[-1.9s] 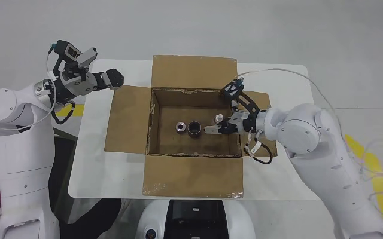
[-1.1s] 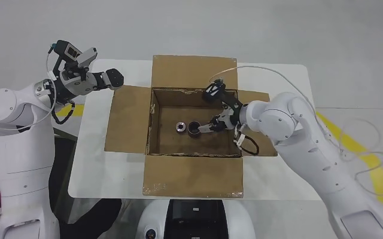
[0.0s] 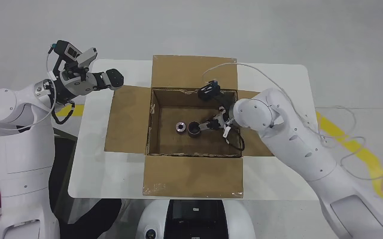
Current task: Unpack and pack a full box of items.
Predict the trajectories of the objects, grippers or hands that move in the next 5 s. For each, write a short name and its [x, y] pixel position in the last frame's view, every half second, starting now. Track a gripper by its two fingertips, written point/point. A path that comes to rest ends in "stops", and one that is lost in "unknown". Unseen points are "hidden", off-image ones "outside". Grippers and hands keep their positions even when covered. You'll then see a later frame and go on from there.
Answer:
white bottle: [218, 120] [217, 120] [212, 120] [208, 113] [223, 99] [265, 96] [292, 99] [298, 112] [294, 117] [291, 120] [288, 122]
robot's right gripper: [198, 129]/[219, 115] [204, 127]/[220, 117] [206, 122]/[215, 116] [202, 114]/[212, 106] [218, 98]/[229, 90] [265, 88]/[279, 84] [294, 95]/[307, 95] [295, 107]/[308, 108] [290, 113]/[303, 115] [286, 115]/[298, 116] [278, 115]/[301, 118]

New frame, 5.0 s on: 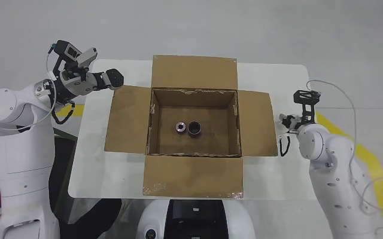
dark cylindrical container: [194, 129] [194, 129] [194, 129] [194, 129] [194, 129] [194, 129] [194, 129] [194, 129] [193, 129] [191, 127] [204, 123]
robot's right gripper: [278, 115]/[301, 118] [284, 106]/[327, 112] [260, 100]/[307, 92] [215, 109]/[254, 85] [189, 133]/[214, 100] [184, 139]/[204, 108] [187, 142]/[203, 113] [186, 142]/[202, 114] [187, 139]/[195, 122] [186, 135]/[192, 122] [186, 134]/[193, 119]

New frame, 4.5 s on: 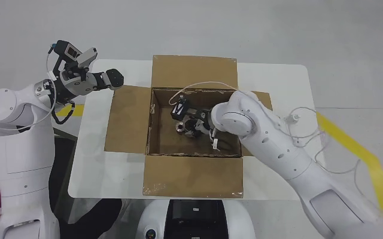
dark cylindrical container: [191, 127] [204, 123] [217, 120] [235, 117] [275, 115] [294, 122] [297, 130] [298, 137] [294, 139] [288, 139] [285, 140]
robot's right gripper: [186, 135]/[192, 122] [186, 134]/[193, 119] [194, 130]/[203, 114] [228, 124]/[241, 108] [265, 119]/[281, 107] [285, 124]/[301, 117] [291, 127]/[306, 122] [291, 136]/[306, 133] [288, 138]/[302, 136] [281, 137]/[295, 136] [273, 141]/[294, 138]

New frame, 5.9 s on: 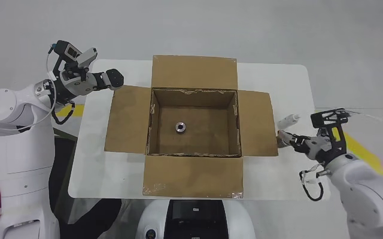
robot's right gripper: [276, 133]/[318, 124] [234, 139]/[268, 111] [201, 139]/[225, 108] [192, 142]/[213, 109] [192, 142]/[213, 109] [184, 143]/[200, 110] [176, 146]/[186, 113] [174, 146]/[182, 114] [174, 142]/[181, 117] [176, 133]/[178, 124] [178, 132]/[181, 121]

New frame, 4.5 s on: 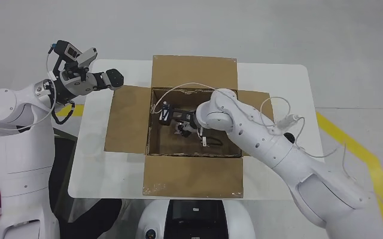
silver-capped bottle: [181, 128] [182, 127] [187, 128] [201, 131] [217, 135] [235, 136] [254, 138] [264, 144] stops
robot's right gripper: [175, 133]/[178, 124] [178, 132]/[181, 121] [185, 132]/[189, 120] [197, 133]/[203, 122] [208, 138]/[215, 125] [224, 140]/[232, 129] [245, 140]/[254, 130] [257, 146]/[266, 137] stops

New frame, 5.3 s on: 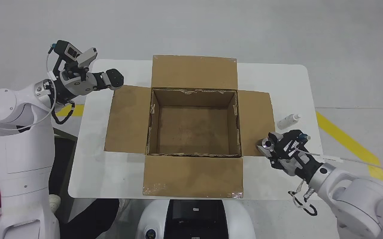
silver-capped bottle: [265, 144] [265, 144] [279, 150] [292, 155] [289, 159] [285, 159] [284, 158] stops
robot's right gripper: [257, 146]/[266, 137] [257, 146]/[266, 137] [263, 145]/[273, 136] [286, 152]/[297, 145] [283, 160]/[293, 154] [277, 157]/[286, 152] [278, 157]/[287, 152] [273, 159]/[289, 151] [275, 168]/[300, 156] [273, 160]/[288, 153] [276, 159]/[284, 155]

